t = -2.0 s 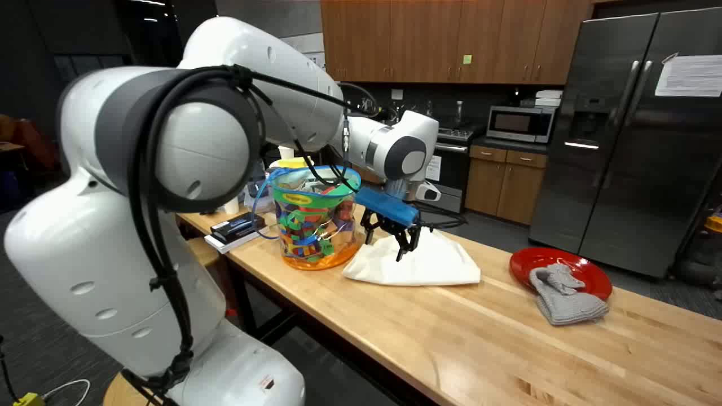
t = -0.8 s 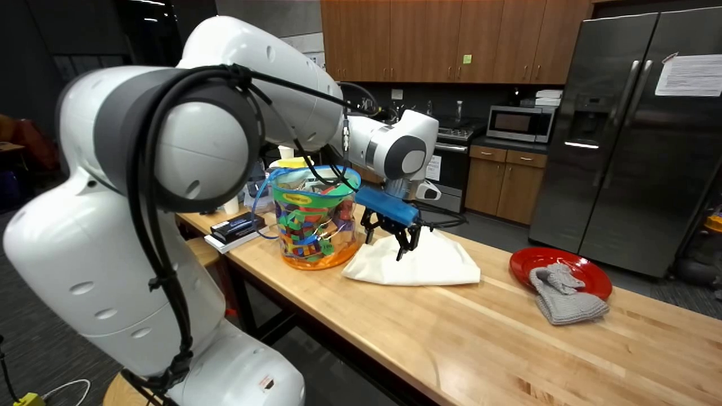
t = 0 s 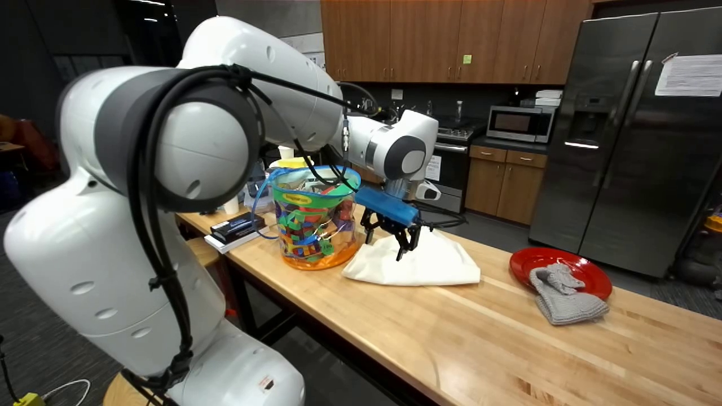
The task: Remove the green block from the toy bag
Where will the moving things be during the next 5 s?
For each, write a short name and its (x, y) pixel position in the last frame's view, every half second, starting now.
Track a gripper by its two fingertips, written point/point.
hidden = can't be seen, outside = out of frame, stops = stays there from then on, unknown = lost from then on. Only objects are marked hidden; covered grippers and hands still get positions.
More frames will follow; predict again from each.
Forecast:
gripper: (398, 260)/(370, 245) (405, 224)/(376, 213) (401, 193)/(373, 186) (392, 173)/(365, 169) (373, 166)/(348, 164) (350, 174)/(325, 173) (355, 181)/(330, 180) (358, 183)/(334, 183) (356, 187)/(332, 187) stops

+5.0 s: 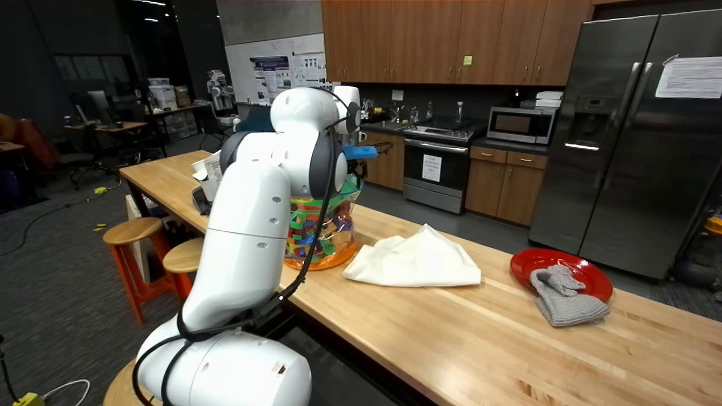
green block: (341, 192) (341, 193) (341, 194) (341, 195) (342, 195) (344, 190) (346, 184) (353, 174) (367, 161) (388, 158) (416, 164)
gripper: (358, 189)/(334, 191) (358, 190)/(335, 193) (351, 193)/(328, 193) (347, 195)/(331, 195) (347, 195)/(335, 195) (344, 192)/(334, 192) (343, 182)/(332, 182) (354, 167)/(343, 167) (370, 159)/(358, 159) (392, 158)/(380, 157) (424, 163)/(411, 162)

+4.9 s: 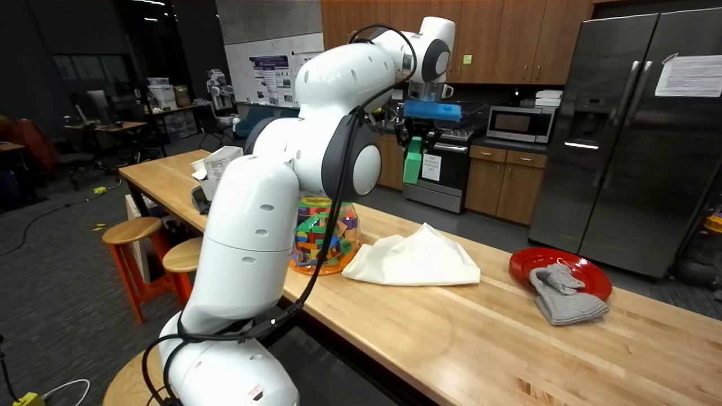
green block: (413, 161) (434, 178) (435, 203) (428, 221) (416, 233) (407, 243) (398, 249) (392, 253) (391, 262) (395, 276) (397, 291)
gripper: (419, 161)/(406, 160) (443, 177)/(430, 176) (446, 203)/(432, 201) (441, 226)/(427, 222) (428, 236)/(414, 232) (418, 245)/(404, 241) (412, 251)/(399, 246) (404, 254)/(392, 248) (402, 265)/(390, 259) (407, 279)/(394, 274) (409, 285)/(395, 280)

